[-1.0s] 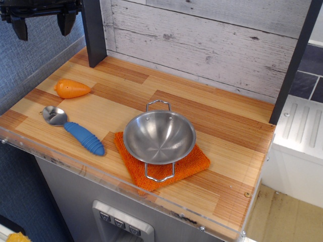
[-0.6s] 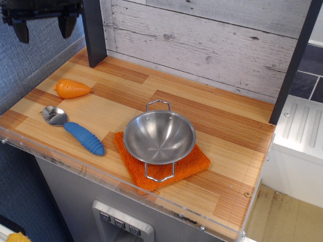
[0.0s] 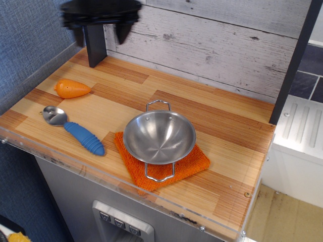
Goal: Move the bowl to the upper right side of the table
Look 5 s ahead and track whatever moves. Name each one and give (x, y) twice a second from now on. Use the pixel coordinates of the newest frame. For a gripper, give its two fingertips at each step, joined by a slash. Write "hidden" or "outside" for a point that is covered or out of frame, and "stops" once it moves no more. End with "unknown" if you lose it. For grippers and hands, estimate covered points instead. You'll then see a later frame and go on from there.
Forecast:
steel bowl with handles: (159, 138) (159, 138) (159, 138) (159, 138) (159, 138) (159, 139) (157, 142) (146, 128) (156, 88) (194, 79) (210, 96)
orange cloth: (159, 152) (159, 152) (159, 152) (159, 152) (159, 152) (159, 152) (159, 153) (152, 149) stops
black robot gripper: (81, 46)/(121, 43) (133, 65)/(173, 64) (170, 102)/(209, 103) (176, 127)/(215, 128) (171, 140)/(206, 144) (175, 141)/(199, 145) (184, 145)/(192, 146) (173, 128)/(180, 130) (181, 92)/(188, 95) (216, 87)/(223, 92) (230, 105)/(237, 111)

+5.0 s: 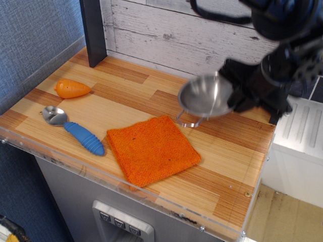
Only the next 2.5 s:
steel bowl with handles: (210, 96) (212, 112) (214, 114) stops
black robot gripper: (230, 105)/(237, 111) (231, 125)/(237, 131) (229, 128)/(240, 138) (223, 124)/(247, 144) (227, 113)/(256, 140) (235, 95)/(271, 122)

